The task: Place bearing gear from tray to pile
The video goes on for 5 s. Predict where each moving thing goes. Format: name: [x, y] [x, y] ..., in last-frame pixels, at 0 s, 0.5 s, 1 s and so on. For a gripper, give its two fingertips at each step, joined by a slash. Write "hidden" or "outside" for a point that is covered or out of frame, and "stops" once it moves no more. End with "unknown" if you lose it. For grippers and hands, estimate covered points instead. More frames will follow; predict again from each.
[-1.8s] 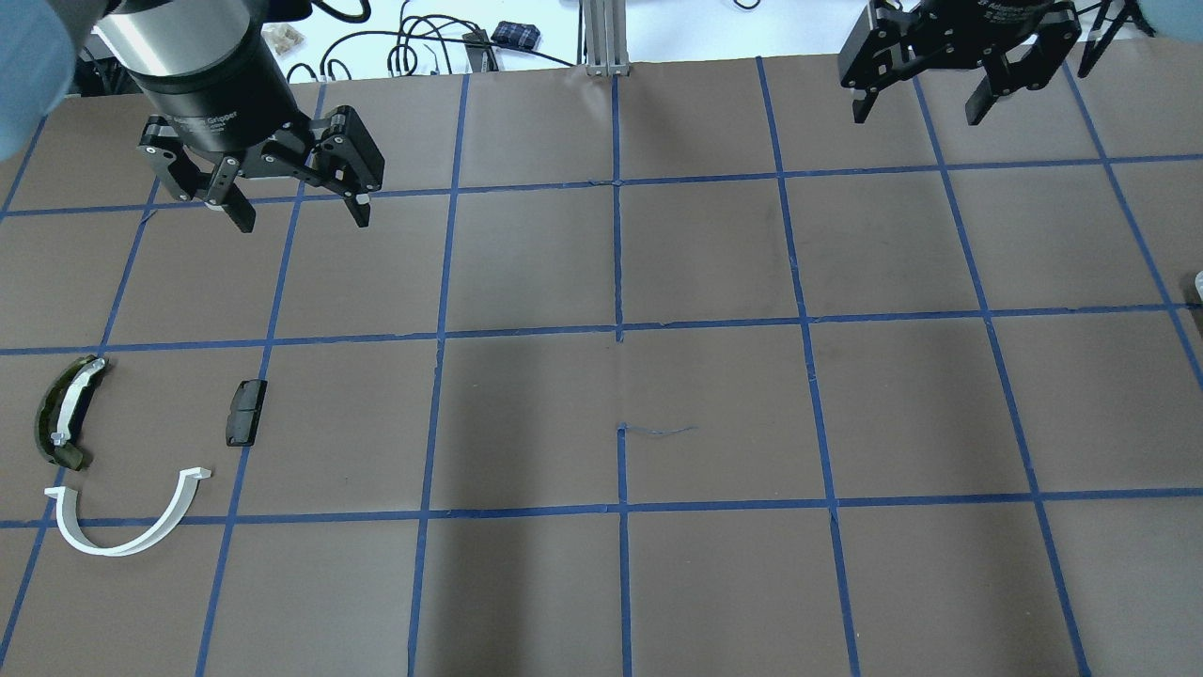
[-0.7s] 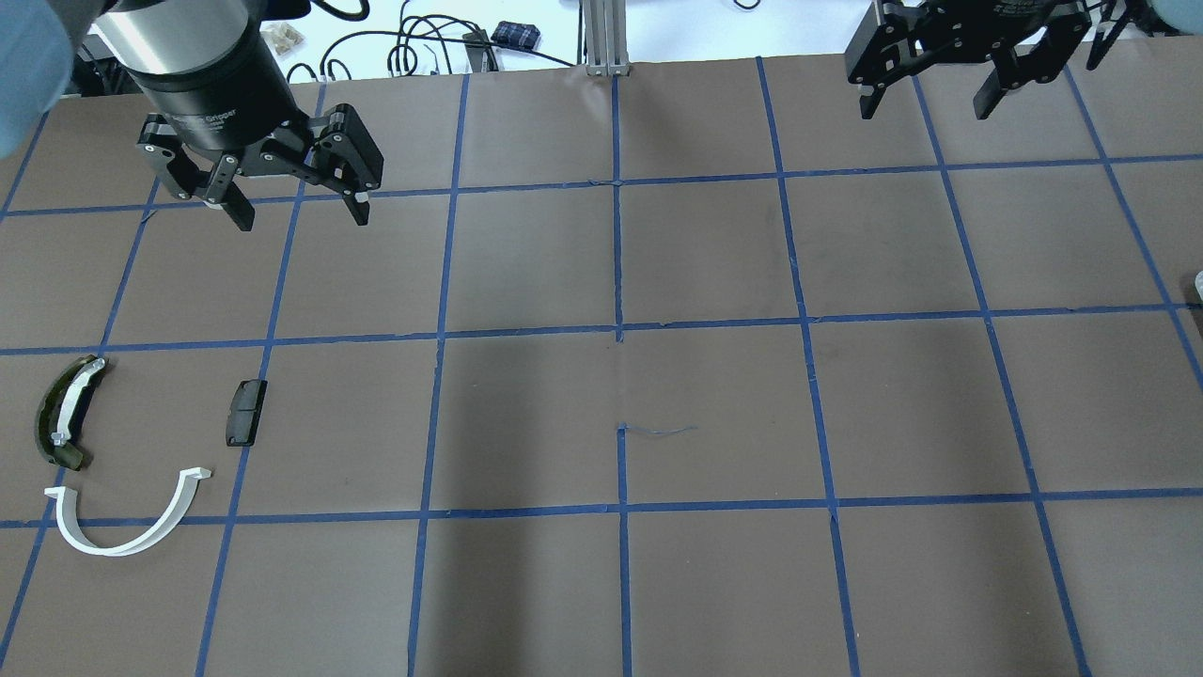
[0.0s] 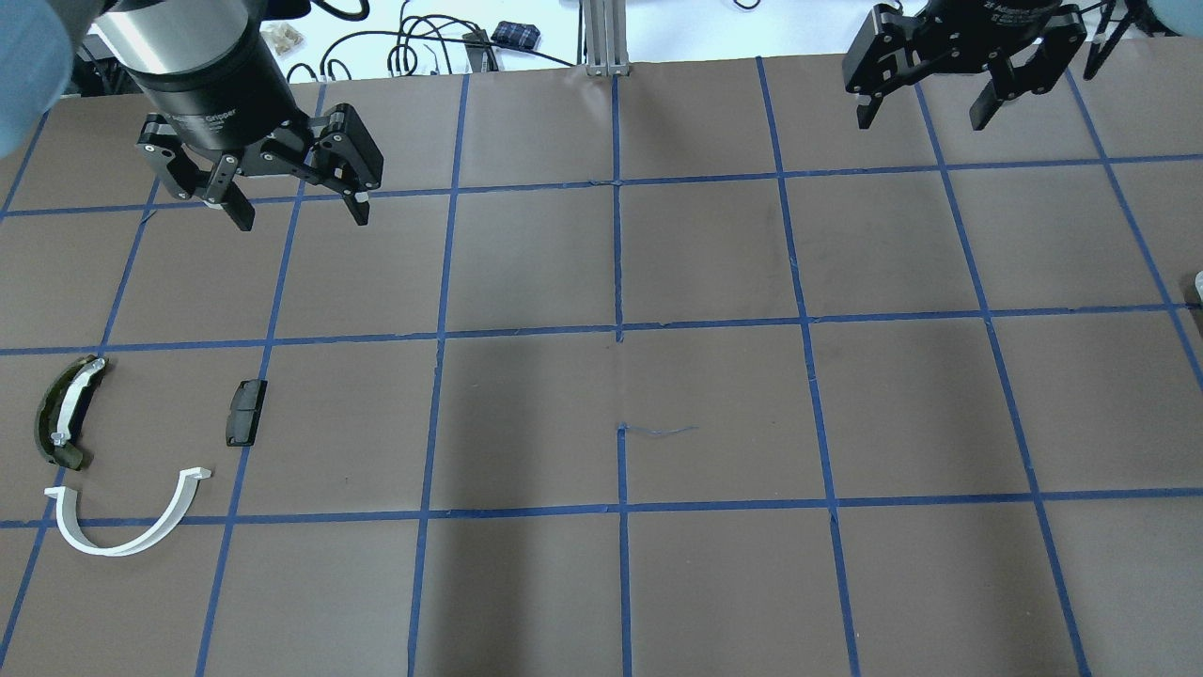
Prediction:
robot's right gripper: [866, 120]/[971, 122] [848, 113]/[952, 117] [892, 111]/[985, 93] [1124, 123]/[1201, 86] outside outside outside outside outside outside outside

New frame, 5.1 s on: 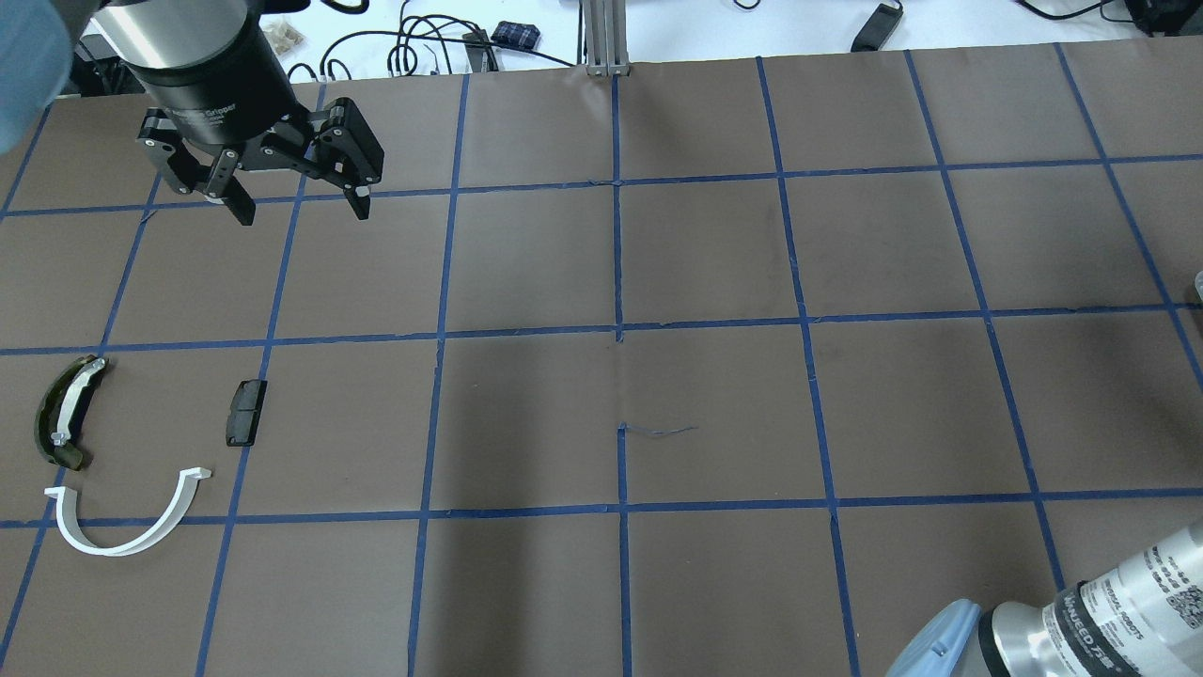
small black bearing gear: hidden hidden [1113, 218] [991, 224] [786, 254] [648, 306] [612, 327] stops
robot's left gripper: [257, 208]/[362, 203] [259, 213]/[364, 209] [259, 212]/[364, 207] [257, 206]/[362, 201] [257, 206]/[362, 202] [256, 210]/[361, 205] [251, 213]/[357, 210] [257, 207]/[360, 202] [375, 225]/[458, 222] [502, 284]/[575, 276] [559, 312]/[627, 302]
robot's right gripper: outside outside outside [990, 216]/[1011, 214] [777, 251]/[796, 252] [640, 299]/[656, 304] [606, 325]/[623, 330] [645, 277]/[706, 292] [849, 221]/[924, 220] [1131, 230]/outside outside

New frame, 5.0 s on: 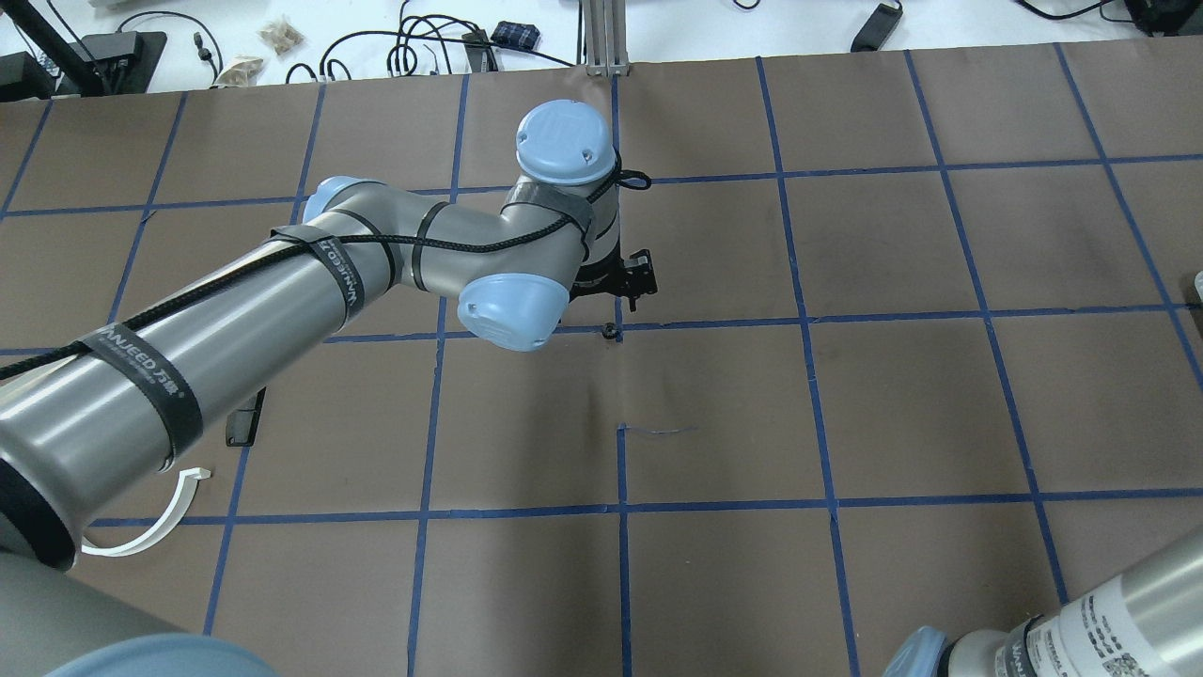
small black bearing gear: [611, 331] [611, 331] [611, 331] [611, 331] [611, 331] [607, 332] [553, 304] [360, 286] [191, 330] [176, 363] [166, 396]
small black bearing gear: hidden hidden hidden hidden hidden hidden hidden hidden [1075, 299] [897, 302] [715, 304]
robot's left gripper: [558, 312]/[626, 302] [568, 321]/[632, 311] [566, 324]/[625, 316] [581, 329]/[622, 325] [586, 331]/[622, 327] [595, 334]/[611, 332] [550, 304]/[567, 302] [357, 280]/[374, 281] [183, 322]/[199, 324] [146, 375]/[162, 376] [133, 381]/[166, 382]
robot's right gripper: outside outside outside outside outside outside outside outside [1072, 301]/[1093, 301] [886, 298]/[906, 302] [701, 293]/[716, 301]

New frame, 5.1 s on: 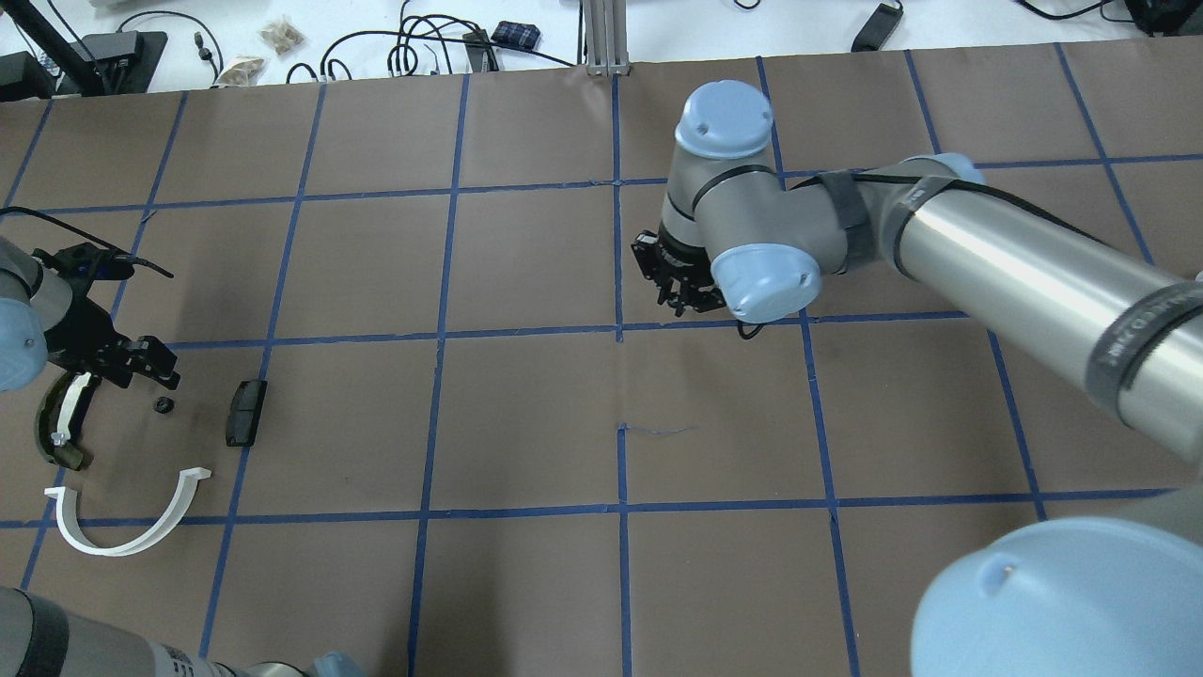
small black bearing gear: [671, 305] [618, 329] stops
robot's left gripper: [129, 373]/[173, 374] [195, 322]/[246, 320] [272, 289]/[324, 286] [348, 281]/[407, 276] [448, 288]/[511, 281] [527, 296]/[589, 288] [582, 302]/[643, 297] [578, 330]/[637, 327] [585, 329]/[622, 328] stops
robot's right gripper: [669, 300]/[684, 309] [611, 324]/[623, 335] [610, 296]/[649, 330] [641, 213]/[699, 247] [689, 164]/[772, 180] [707, 156]/[796, 144] [744, 172]/[840, 162] [803, 176]/[907, 174] [819, 154]/[930, 158] [831, 150]/[942, 150] [827, 160]/[934, 149]

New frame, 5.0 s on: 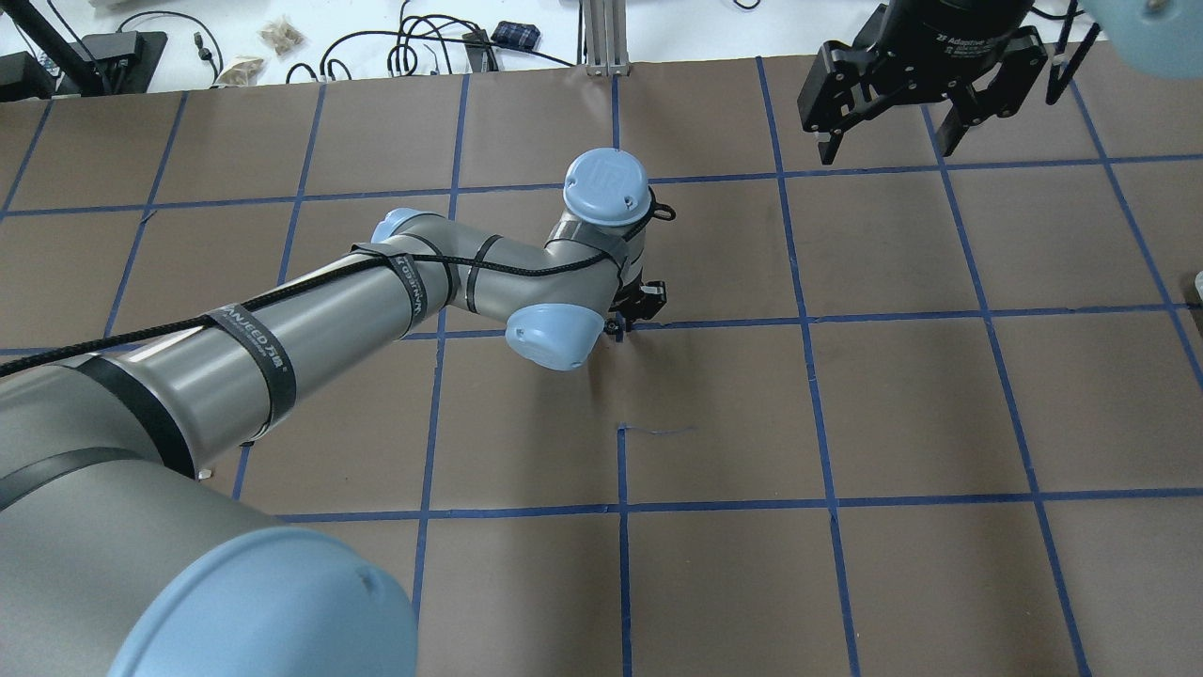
small black bearing gear: [618, 329] [617, 328] [549, 314] [365, 302] [182, 348] [134, 384] [158, 389] [177, 387] stops
robot's left gripper: [590, 327]/[623, 326] [598, 326]/[614, 325] [566, 310]/[583, 309] [352, 292]/[370, 292] [167, 341]/[184, 342] [116, 385]/[132, 385] [158, 382]/[174, 382] [171, 381]/[188, 380] [165, 382]/[181, 382] [157, 381]/[175, 380] [137, 357]/[200, 353]

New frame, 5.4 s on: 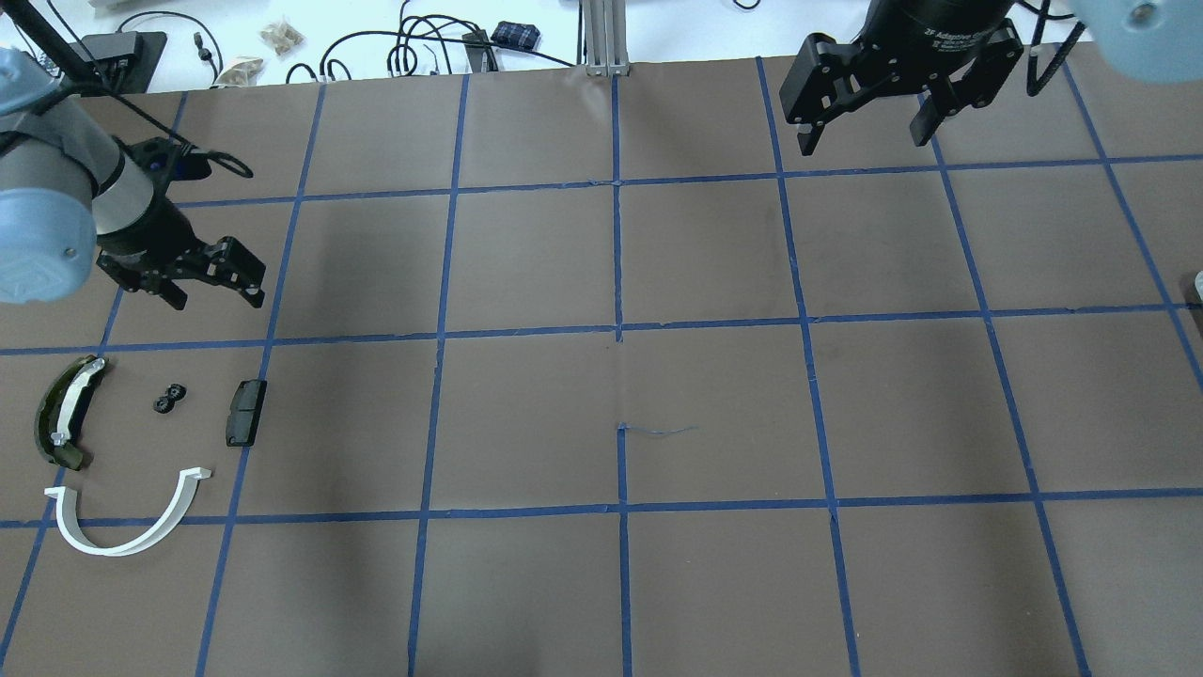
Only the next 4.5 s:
robot's left gripper: [183, 297]/[255, 295] [234, 220]/[323, 215] [258, 197]/[359, 199] [236, 206]/[339, 203] stops

